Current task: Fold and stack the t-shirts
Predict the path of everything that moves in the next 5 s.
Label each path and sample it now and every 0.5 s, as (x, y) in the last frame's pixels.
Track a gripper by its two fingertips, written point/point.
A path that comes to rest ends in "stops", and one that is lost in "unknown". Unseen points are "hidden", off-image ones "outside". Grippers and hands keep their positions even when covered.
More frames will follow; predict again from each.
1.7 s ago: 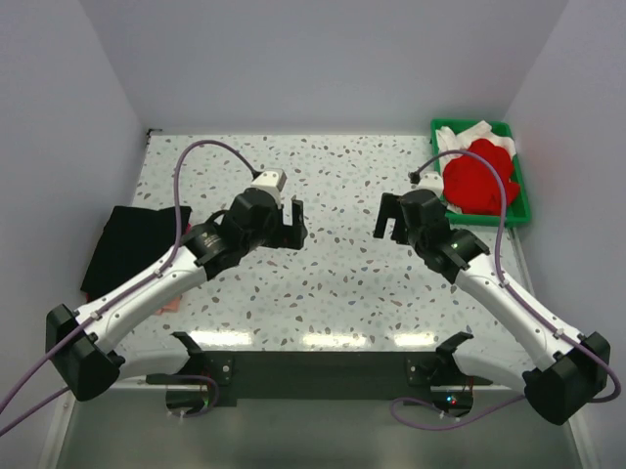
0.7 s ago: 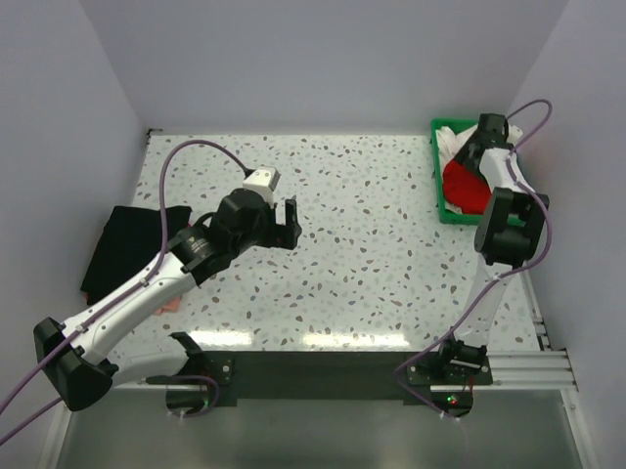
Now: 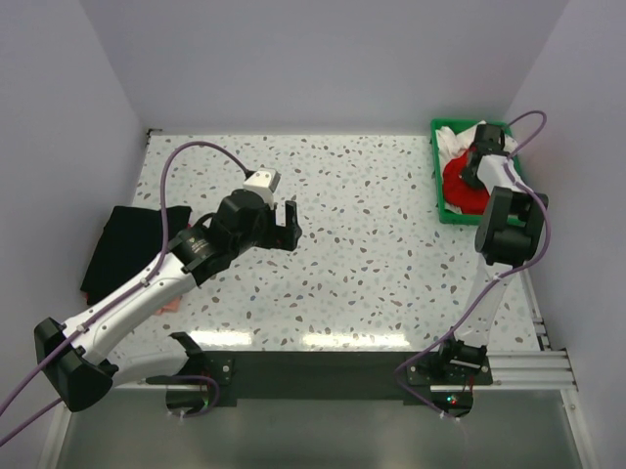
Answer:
red t-shirt: (478, 181) (472, 162) (450, 149) (365, 169) (345, 207) (354, 211) (357, 213) (343, 204) (302, 158) (289, 202) (291, 202)
robot's left gripper: (266, 224)/(300, 231) (266, 224)/(300, 231) (257, 219)/(291, 222) (247, 217)/(281, 216) (255, 231)/(287, 228) (273, 251)/(300, 246) (300, 250)/(311, 248) (280, 210)/(280, 210) (194, 135)/(194, 135) (177, 119)/(177, 119) (239, 118)/(262, 108)
robot's right gripper: (470, 184)/(470, 184) (483, 146)/(483, 146) (436, 81)/(436, 81) (374, 38)/(374, 38) (350, 103)/(350, 103) (384, 126)/(384, 126) (380, 127)/(380, 127) (387, 124)/(387, 124) (442, 97)/(442, 97) (438, 131)/(438, 131) (395, 151)/(407, 156)

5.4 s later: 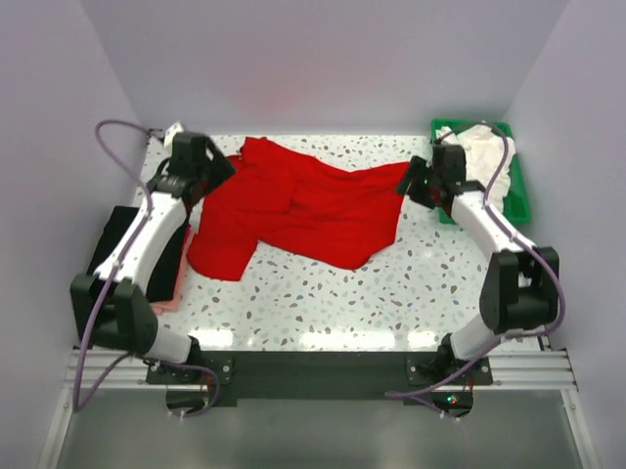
robot's left gripper: (209, 185)/(231, 169) (203, 270)/(220, 253) (216, 270)/(227, 260) (231, 271)/(231, 271) (241, 290)/(241, 290) (246, 279)/(246, 279) (248, 274)/(248, 274) stops
robot's right gripper: (394, 191)/(410, 198) (386, 228)/(402, 234) (383, 207)/(400, 213) (391, 206)/(397, 208) (404, 186)/(411, 188) (418, 228)/(421, 230) (396, 251)/(401, 252) (390, 252)/(396, 254) (387, 246)/(394, 249) (387, 248)/(389, 249) (402, 255)/(402, 255)

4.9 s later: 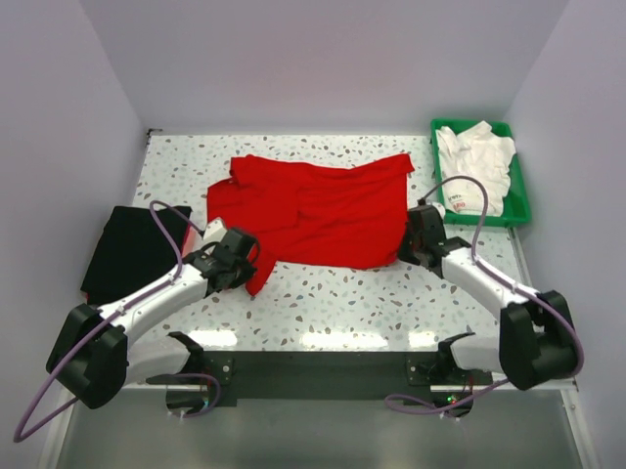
red t-shirt: (304, 217) (305, 218) (304, 220) (304, 220) (304, 220) (304, 222) (304, 226) (296, 217) (280, 206) (303, 202) (296, 110)
robot's left gripper: (248, 273)/(248, 273) (247, 275)/(247, 274) (220, 286)/(240, 271) (207, 296)/(229, 277) (213, 284)/(225, 272) (222, 276)/(222, 276) (217, 276)/(217, 276) (198, 198)/(198, 198) (104, 125)/(104, 125) (181, 60)/(181, 60) outside
robot's right gripper: (400, 253)/(400, 253) (402, 267)/(415, 272) (399, 268)/(415, 274) (403, 263)/(421, 271) (399, 261)/(415, 269) (408, 263)/(408, 263) (415, 254)/(415, 254) (426, 202)/(426, 202) (488, 132)/(488, 132) (449, 99)/(449, 99) (417, 32)/(417, 32)

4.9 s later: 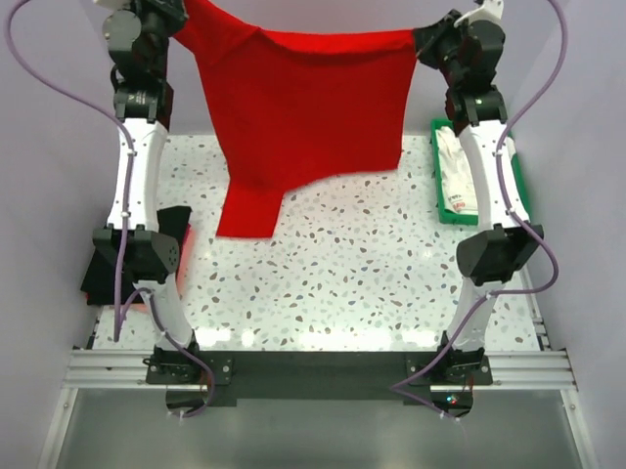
red t-shirt: (298, 112) (279, 90) (291, 175) (305, 206) (308, 210) (308, 201) stops
robot's left gripper: outside (167, 42)/(167, 42) (197, 189)/(197, 189) (210, 266)/(210, 266) (212, 276)/(212, 276) (216, 231)/(216, 231) (219, 220)/(219, 220) (216, 221)/(216, 221) (213, 213)/(221, 203) (200, 238)/(213, 220) (208, 271)/(218, 258)
robot's right gripper: (417, 32)/(417, 32) (414, 97)/(414, 97) (407, 205)/(407, 205) (421, 255)/(421, 255) (430, 259)/(430, 259) (423, 229)/(423, 229) (418, 212)/(418, 212) (415, 211)/(415, 211) (409, 199)/(417, 207) (412, 218)/(423, 226) (413, 233)/(423, 241)

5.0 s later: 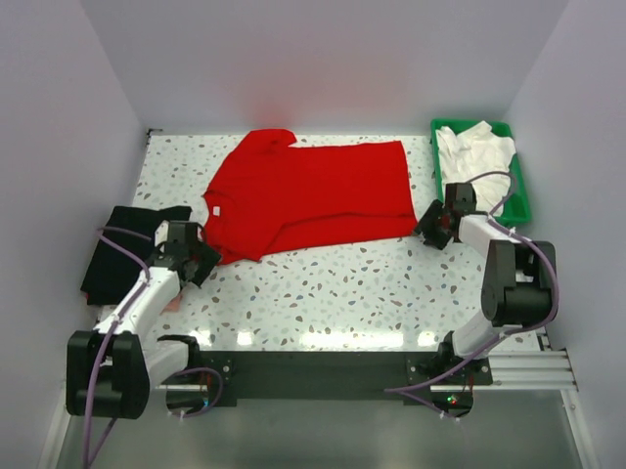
red t-shirt: (308, 197) (308, 197) (308, 197) (308, 200) (313, 217) (317, 228) stops
robot's left gripper: (208, 272)/(219, 259) (214, 268)/(222, 258) (217, 265)/(217, 264) (210, 261)/(210, 261) (204, 277)/(204, 277) (201, 288)/(212, 272) (209, 281)/(219, 269) (217, 271)/(218, 270) (218, 265)/(218, 265) (219, 257)/(219, 257) (220, 255)/(220, 255)
robot's right gripper: (413, 233)/(423, 241) (413, 229)/(421, 236) (413, 227)/(417, 230) (417, 230)/(417, 230) (435, 259)/(435, 259) (429, 256)/(441, 266) (360, 261)/(375, 261) (298, 286)/(312, 279) (258, 308)/(270, 296) (249, 298)/(259, 288) (252, 291)/(256, 287)

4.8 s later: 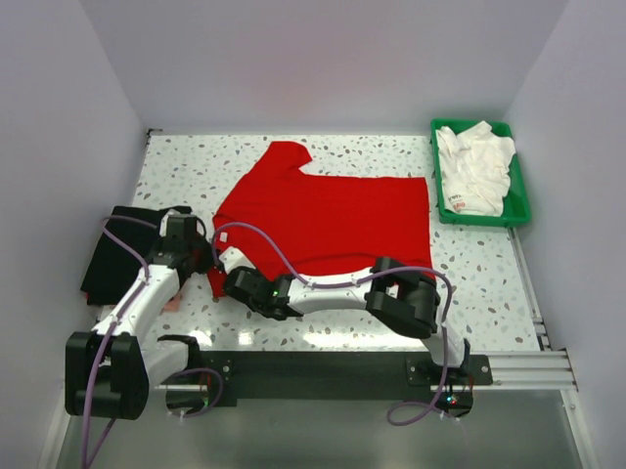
robot's left gripper: (220, 256)/(220, 256) (221, 250)/(221, 250) (223, 239)/(223, 239) (228, 228)/(228, 228) (228, 219)/(233, 213) (237, 235)/(247, 227) (248, 260)/(257, 254) (247, 264)/(256, 258) stops
robot's right gripper: (251, 293)/(257, 286) (255, 284)/(255, 284) (264, 256)/(264, 256) (266, 216)/(266, 216) (271, 210)/(275, 207) (324, 225)/(340, 220) (377, 259)/(390, 258) (385, 254)/(395, 255) (396, 261)/(407, 262) (404, 257)/(414, 259) (404, 244)/(415, 246)

